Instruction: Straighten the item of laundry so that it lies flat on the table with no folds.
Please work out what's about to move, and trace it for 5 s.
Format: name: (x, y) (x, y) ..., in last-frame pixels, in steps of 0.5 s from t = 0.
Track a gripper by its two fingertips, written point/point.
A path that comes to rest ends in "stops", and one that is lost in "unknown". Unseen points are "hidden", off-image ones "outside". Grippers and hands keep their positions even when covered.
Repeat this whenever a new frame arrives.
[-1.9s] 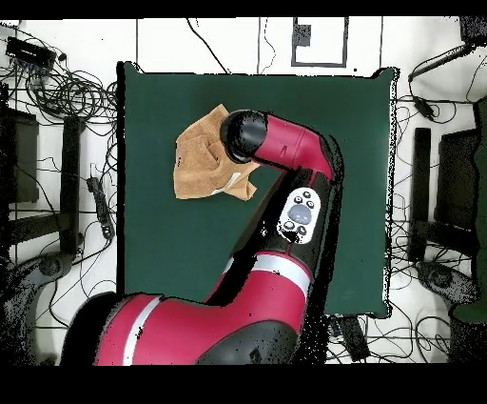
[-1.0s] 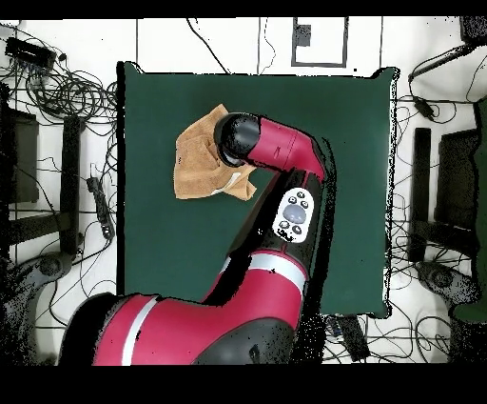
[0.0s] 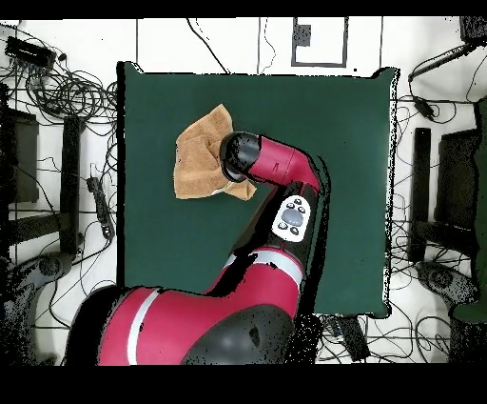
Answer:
gripper: (254, 161)/(263, 172) (254, 161)/(263, 172) (262, 161)/(262, 161) (262, 161)/(262, 161) (263, 154)/(272, 164) (265, 148)/(274, 159) (265, 147)/(274, 158) (262, 149)/(270, 160) (253, 146)/(262, 158) (254, 141)/(263, 153) (255, 132)/(263, 141)

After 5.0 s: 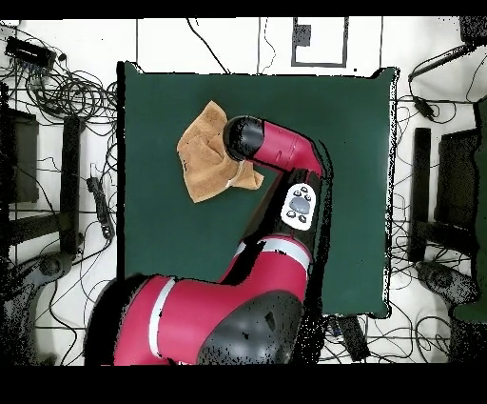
tan towel: (218, 151) (218, 150) (216, 151) (210, 155) (209, 157) (209, 166) (219, 188) (225, 211) (229, 224) (238, 230) (240, 232)
gripper: (255, 132)/(263, 141) (258, 133)/(258, 133) (256, 136)/(256, 136) (241, 153)/(241, 153) (234, 163)/(234, 163) (250, 191)/(250, 191) (250, 223)/(250, 223) (218, 252)/(218, 252) (240, 255)/(240, 255) (304, 250)/(304, 250) (344, 244)/(351, 262)

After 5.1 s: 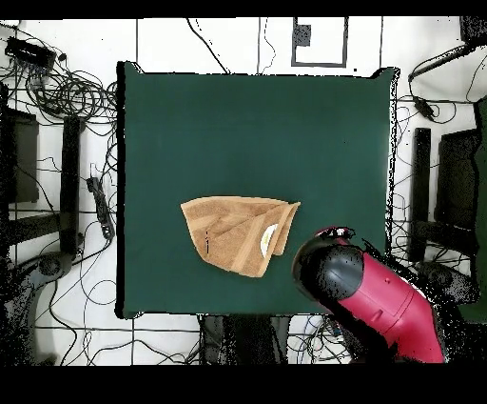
gripper: (346, 242)/(353, 259) (325, 221)/(332, 237) (284, 192)/(294, 206) (240, 181)/(250, 194) (228, 183)/(237, 196) (229, 186)/(238, 199) (226, 184)/(235, 197) (219, 175)/(230, 188) (220, 168)/(231, 180) (221, 150)/(231, 162) (206, 153)/(213, 166)

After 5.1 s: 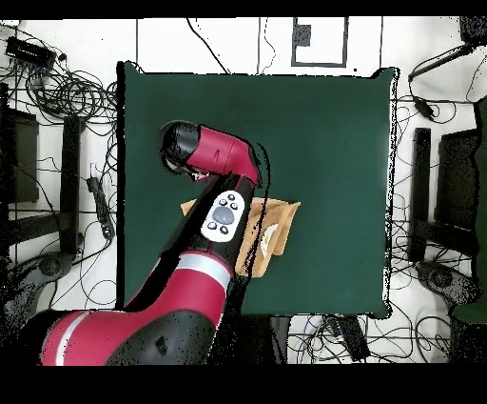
gripper: (204, 158)/(209, 172) (192, 189)/(194, 204) (202, 168)/(205, 185) (217, 154)/(220, 170) (215, 165)/(217, 181) (213, 174)/(215, 189) (208, 177)/(210, 192) (197, 177)/(199, 192) (206, 175)/(207, 189) (204, 177)/(205, 191) (189, 186)/(190, 201)

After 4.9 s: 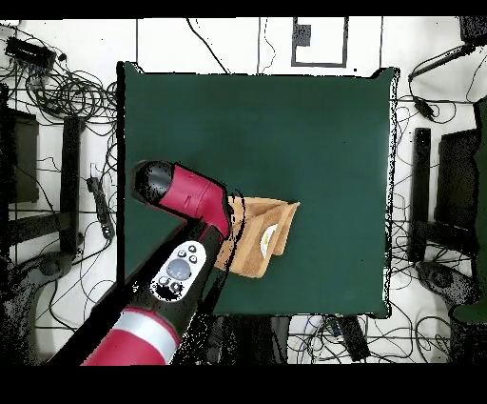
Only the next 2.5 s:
gripper: (192, 184)/(193, 199) (174, 190)/(176, 208) (158, 192)/(162, 210) (178, 176)/(181, 194) (190, 172)/(193, 189) (196, 167)/(199, 183)

